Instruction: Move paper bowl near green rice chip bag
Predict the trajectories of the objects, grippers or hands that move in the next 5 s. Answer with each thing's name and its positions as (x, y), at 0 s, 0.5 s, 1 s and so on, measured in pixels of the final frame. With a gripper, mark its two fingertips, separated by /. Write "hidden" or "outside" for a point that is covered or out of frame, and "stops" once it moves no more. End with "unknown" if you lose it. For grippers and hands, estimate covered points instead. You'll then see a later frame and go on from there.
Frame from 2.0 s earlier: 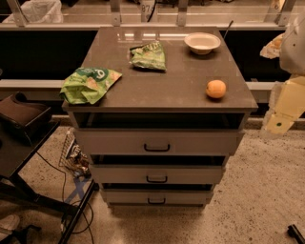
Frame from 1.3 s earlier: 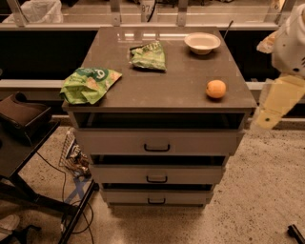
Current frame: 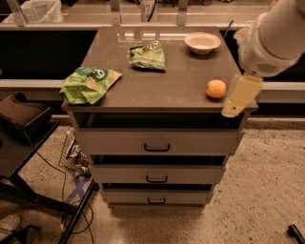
robot gripper: (228, 114)/(235, 36) (214, 103)/(222, 29) (203, 89)/(215, 19) (199, 84)/(211, 15) (198, 77)/(209, 13) (199, 69)/(209, 12) (199, 66)/(208, 11) (201, 61)/(209, 6) (202, 57)/(210, 2) (200, 51)/(204, 15) (201, 39)/(201, 32)

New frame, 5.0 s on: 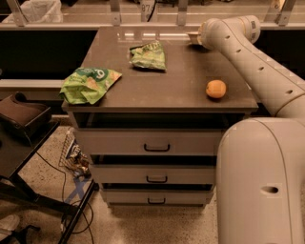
white paper bowl: (203, 38) (201, 32) (200, 30) (200, 20) (197, 16) (194, 16) (178, 13) (151, 16) (139, 26) (138, 45) (137, 49)
robot gripper: (201, 39)/(201, 32) (200, 37)/(200, 32) (198, 35)/(199, 30) (199, 26)/(200, 21) (198, 22)/(200, 18) (197, 23)/(198, 18) (187, 24)/(188, 17) (166, 26)/(167, 20) (156, 37)/(157, 31) (153, 54)/(153, 49) (152, 57)/(152, 53)

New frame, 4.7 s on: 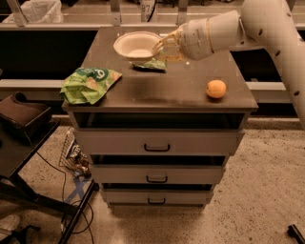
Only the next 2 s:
white paper bowl: (139, 47) (137, 50) (134, 59) (130, 71) (127, 83)
robot gripper: (153, 56)/(153, 51) (151, 58)/(151, 54) (148, 69)/(148, 64) (145, 83)/(145, 78) (142, 97)/(142, 92)

